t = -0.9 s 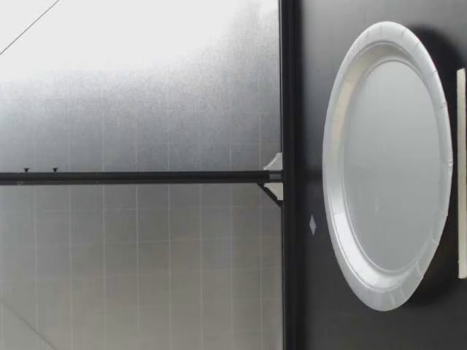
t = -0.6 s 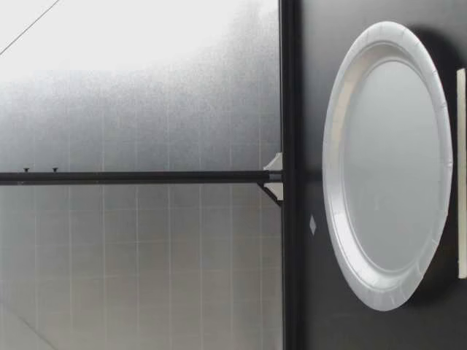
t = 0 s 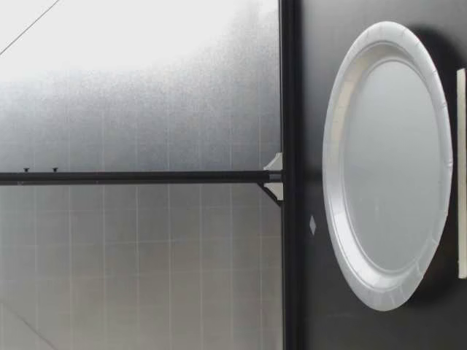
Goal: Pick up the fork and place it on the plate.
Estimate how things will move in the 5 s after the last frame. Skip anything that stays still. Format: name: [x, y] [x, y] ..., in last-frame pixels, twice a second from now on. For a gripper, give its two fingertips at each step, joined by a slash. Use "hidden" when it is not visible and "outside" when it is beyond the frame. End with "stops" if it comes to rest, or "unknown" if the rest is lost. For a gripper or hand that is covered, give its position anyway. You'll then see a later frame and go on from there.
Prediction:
silver metal fork: hidden hidden hidden hidden hidden hidden hidden hidden [69, 246] [51, 266] hidden
black and white gripper: outside outside outside outside outside outside outside outside [0, 259]/[0, 259] [0, 269]/[11, 267] [23, 320]/[52, 319]

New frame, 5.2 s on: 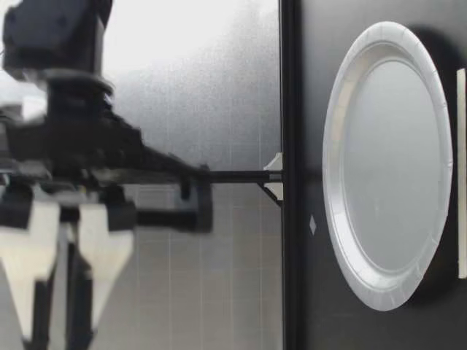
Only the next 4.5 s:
silver metal fork: hidden hidden hidden hidden hidden hidden hidden [222, 332] [298, 319] [367, 327]
black and white gripper: [38, 349]/[74, 349] [69, 349]/[101, 349] [89, 349]/[118, 349] [103, 349]/[131, 349] [82, 349]/[155, 349] [27, 304]/[79, 308] [0, 245]/[15, 256] [0, 199]/[13, 214] [0, 186]/[16, 203] [0, 180]/[26, 199]

